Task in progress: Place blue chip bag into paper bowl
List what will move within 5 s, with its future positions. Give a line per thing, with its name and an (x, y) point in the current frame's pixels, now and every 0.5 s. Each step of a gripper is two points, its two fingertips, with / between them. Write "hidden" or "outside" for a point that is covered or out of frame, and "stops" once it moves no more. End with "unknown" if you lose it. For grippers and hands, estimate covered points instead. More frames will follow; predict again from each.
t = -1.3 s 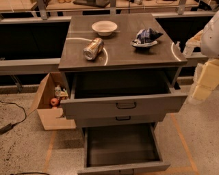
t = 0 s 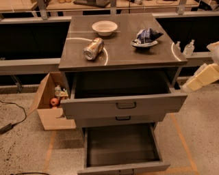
blue chip bag: (146, 39) (146, 39) (146, 39) (146, 39) (146, 39) (146, 39) (146, 39) (145, 39) (141, 37) (137, 34) (134, 30)
robot gripper: (183, 89)/(207, 47) (179, 70)/(211, 37) (173, 56)/(207, 32) (170, 55)/(203, 32) (162, 52)/(191, 32) (150, 50)/(175, 32) (140, 50)/(165, 33) (133, 47)/(156, 32) (132, 42)/(147, 32) (134, 35)/(140, 29) (132, 27)/(137, 23)

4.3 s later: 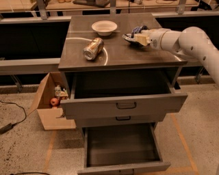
blue chip bag: (138, 36) (135, 32) (132, 27) (128, 18) (125, 10) (114, 10) (108, 11) (104, 14) (103, 16) (103, 18) (104, 20)
robot gripper: (134, 37)/(141, 31) (132, 30)/(138, 25) (130, 23)/(136, 18) (127, 12)/(132, 8) (123, 3)/(128, 1) (112, 3)/(118, 0) (106, 5)/(111, 2) (101, 8)/(106, 4) (99, 11)/(104, 6) (102, 13)/(109, 8) (111, 18)/(123, 8)

